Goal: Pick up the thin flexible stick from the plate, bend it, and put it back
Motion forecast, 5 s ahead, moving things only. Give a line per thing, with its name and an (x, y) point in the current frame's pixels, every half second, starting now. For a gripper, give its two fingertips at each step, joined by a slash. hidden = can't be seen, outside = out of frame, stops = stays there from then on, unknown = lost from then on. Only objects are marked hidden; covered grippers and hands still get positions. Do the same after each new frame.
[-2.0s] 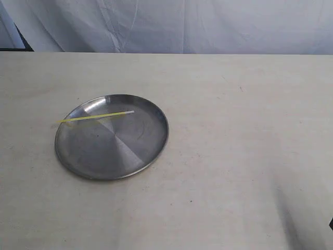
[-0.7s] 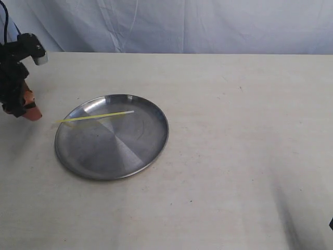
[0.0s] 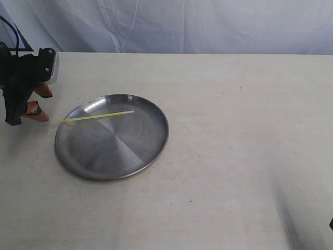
robot's left gripper: (51, 99)/(46, 121) (58, 102)/(52, 124) (59, 108)/(52, 130) (60, 110)/(53, 132) (61, 109)/(56, 131) (62, 111)/(56, 132) (61, 113)/(56, 131) (59, 124)/(59, 124) (56, 113)/(56, 113) (52, 101)/(47, 124) (57, 109)/(51, 131)

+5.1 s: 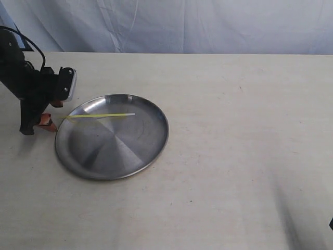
thin yellow glow stick: (94, 116) (95, 120) (95, 110) (134, 78) (170, 63) (180, 67) (179, 71) (179, 71) (175, 70) (175, 71) (179, 75)
robot's left gripper: (61, 109)/(54, 131) (61, 118)/(60, 122) (59, 115)/(59, 117) (89, 98)/(90, 99) (146, 118)/(146, 119) (147, 120)/(147, 121) (146, 122)/(146, 123) stops
robot's right gripper: outside outside outside outside outside outside outside (190, 11)/(217, 35) (177, 34)/(189, 43) (177, 42)/(180, 43) (182, 53)/(184, 53)

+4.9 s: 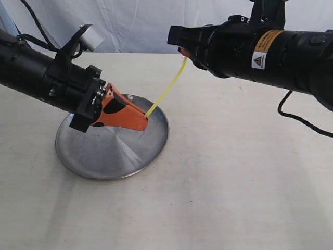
thin yellow glow stick: (179, 73) (181, 82) (186, 94) (193, 106) (190, 110) (185, 121) (183, 126) (180, 130) (178, 132) stops
robot's left gripper: (147, 123)/(147, 124) (145, 128)/(145, 130) (145, 128)/(145, 130) (152, 114)/(152, 115) (153, 112)/(153, 113) (153, 111)/(153, 112) (154, 109)/(154, 110) (155, 107)/(155, 108) (156, 104)/(156, 105) (156, 101)/(156, 102) (155, 99)/(155, 100)
robot's right gripper: (179, 49)/(182, 50) (177, 60)/(179, 60) (178, 66)/(181, 66) (186, 80)/(189, 80) (186, 81)/(189, 80) (178, 91)/(181, 91) (178, 95)/(181, 95) (181, 102)/(183, 102) (176, 107)/(179, 107) stops

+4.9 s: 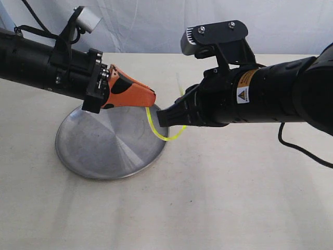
thin yellow glow stick: (176, 130) (180, 130) (182, 132) (184, 131) (185, 129) (183, 132) (166, 139) (143, 135) (137, 131) (136, 131) (135, 129)
robot's right gripper: (176, 108)/(178, 107) (177, 111)/(179, 110) (181, 119)/(182, 116) (182, 121)/(183, 118) (185, 126)/(185, 123) (187, 128)/(186, 125) (171, 133)/(170, 130) (148, 130)/(147, 127) (143, 125)/(142, 122) stops

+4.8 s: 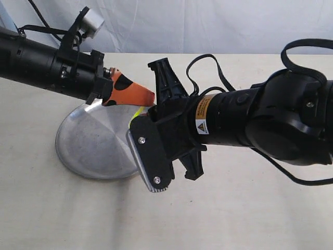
thin yellow glow stick: (136, 131) (135, 125) (136, 123) (137, 123) (135, 120) (132, 116) (129, 113) (132, 126) (117, 130) (118, 131) (127, 135)
robot's left gripper: (154, 101)/(155, 102) (154, 99)/(155, 99) (156, 101)/(157, 100) (157, 104)/(159, 103) (162, 107)/(163, 106) (164, 102)/(164, 102) (164, 104)/(164, 103) (128, 102)/(128, 102) (73, 71)/(73, 71) stops
robot's right gripper: (142, 123)/(141, 120) (142, 121)/(141, 118) (141, 118)/(139, 115) (142, 117)/(140, 115) (146, 121)/(144, 119) (142, 120)/(140, 118) (140, 120)/(138, 118) (134, 136)/(133, 133) (105, 113)/(106, 111) (109, 119)/(110, 117) (103, 122)/(120, 107)

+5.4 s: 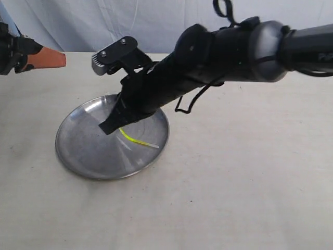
robot's left gripper: (66, 62)/(66, 62) outside outside outside outside outside outside outside outside outside outside
robot's right gripper: (113, 113)/(113, 113) (184, 114)/(185, 114) (225, 76)/(225, 76) outside outside outside outside stops

